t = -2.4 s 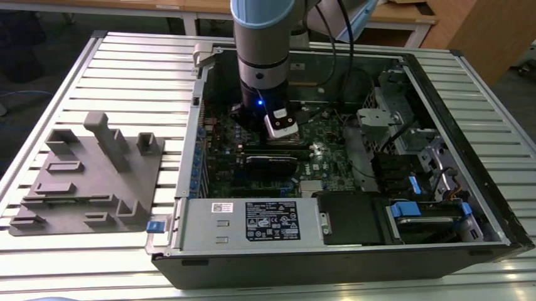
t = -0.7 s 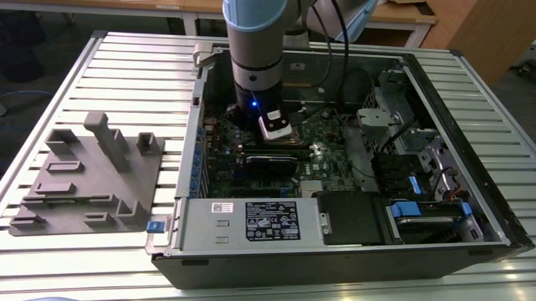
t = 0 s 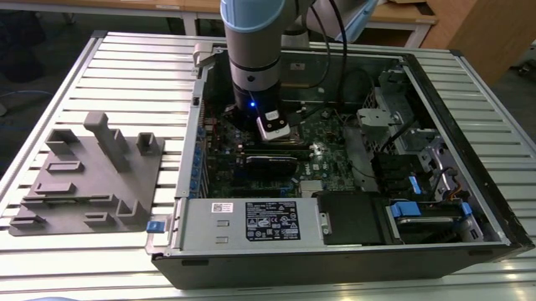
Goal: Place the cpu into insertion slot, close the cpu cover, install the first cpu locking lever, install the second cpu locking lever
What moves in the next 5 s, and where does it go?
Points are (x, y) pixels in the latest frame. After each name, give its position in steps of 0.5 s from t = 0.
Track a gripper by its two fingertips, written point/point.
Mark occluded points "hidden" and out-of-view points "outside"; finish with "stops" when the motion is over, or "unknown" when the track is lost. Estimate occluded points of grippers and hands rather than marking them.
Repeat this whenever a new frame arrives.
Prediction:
gripper: (262, 146)/(261, 146) (261, 147)/(261, 146) (262, 145)/(261, 145) (262, 141)/(262, 141) (262, 140)/(262, 140) (267, 140)/(266, 140) (274, 140)/(274, 140) (279, 140)/(279, 140) stops

